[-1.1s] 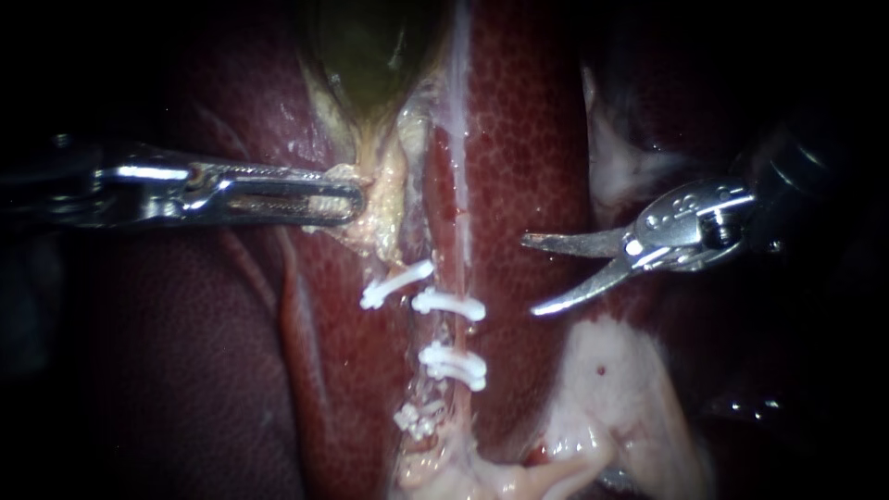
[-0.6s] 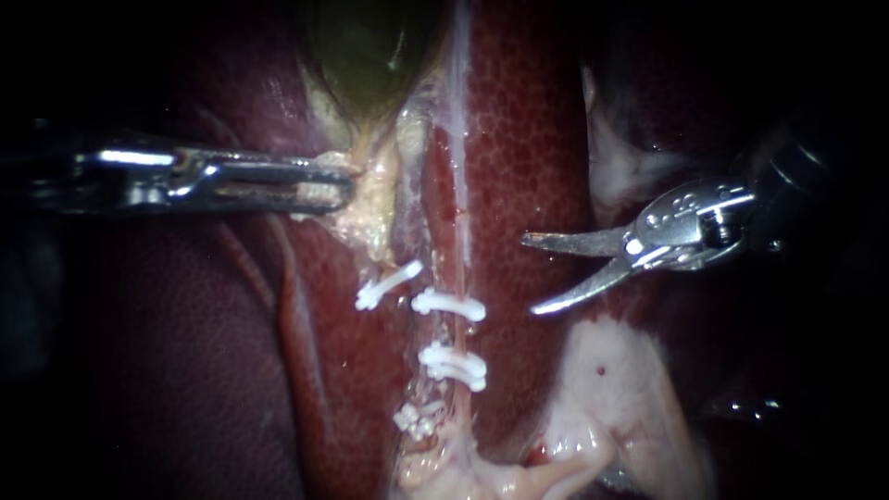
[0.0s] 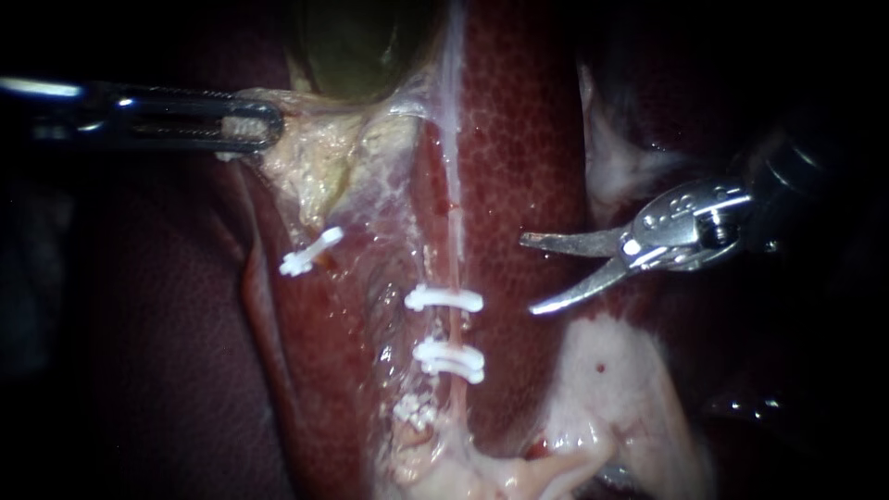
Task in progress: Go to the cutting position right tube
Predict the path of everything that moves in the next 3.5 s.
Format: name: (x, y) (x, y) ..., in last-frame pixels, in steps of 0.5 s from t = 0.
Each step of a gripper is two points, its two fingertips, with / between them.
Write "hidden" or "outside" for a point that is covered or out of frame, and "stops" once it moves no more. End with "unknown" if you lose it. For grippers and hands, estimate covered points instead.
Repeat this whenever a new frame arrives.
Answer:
right gripper: (521, 237)/(529, 311) (501, 273)/(505, 340) (469, 306)/(465, 369) (455, 315)/(445, 370) (426, 313)/(428, 367) (397, 319)/(408, 372) (380, 330)/(396, 384) (382, 333)/(400, 387)

